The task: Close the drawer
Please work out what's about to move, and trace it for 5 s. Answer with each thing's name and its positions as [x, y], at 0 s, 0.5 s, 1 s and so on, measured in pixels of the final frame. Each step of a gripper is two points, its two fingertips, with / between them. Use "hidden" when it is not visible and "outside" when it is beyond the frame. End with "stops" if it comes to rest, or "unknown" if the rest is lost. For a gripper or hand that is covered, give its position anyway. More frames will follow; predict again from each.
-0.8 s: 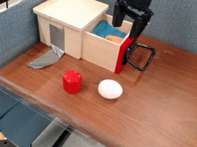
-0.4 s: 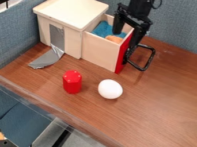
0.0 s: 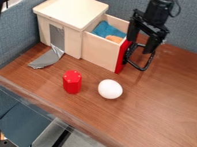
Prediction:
wooden drawer with red front: [111, 44] [111, 44] [111, 44] [111, 44] [111, 44] [108, 43] [104, 41] [100, 39] [95, 37] [89, 35] [83, 33]
black robot gripper: [131, 41]/[146, 53] [149, 53]/[166, 67] [153, 60]/[171, 73] [152, 65]/[172, 77] [152, 71]/[173, 82] [149, 72]/[170, 82] [145, 71]/[165, 81] [140, 69]/[160, 79] [135, 67]/[154, 76] [129, 64]/[148, 72] [123, 60]/[142, 68]

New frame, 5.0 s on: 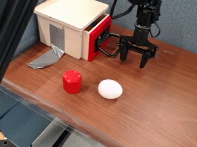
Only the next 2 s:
wooden drawer with red front: [83, 33] [77, 30] [74, 29] stops
black robot gripper: [123, 60]/[142, 68] [117, 58]/[135, 64] [114, 56]/[132, 62] [114, 55]/[132, 61] [114, 54]/[132, 60]

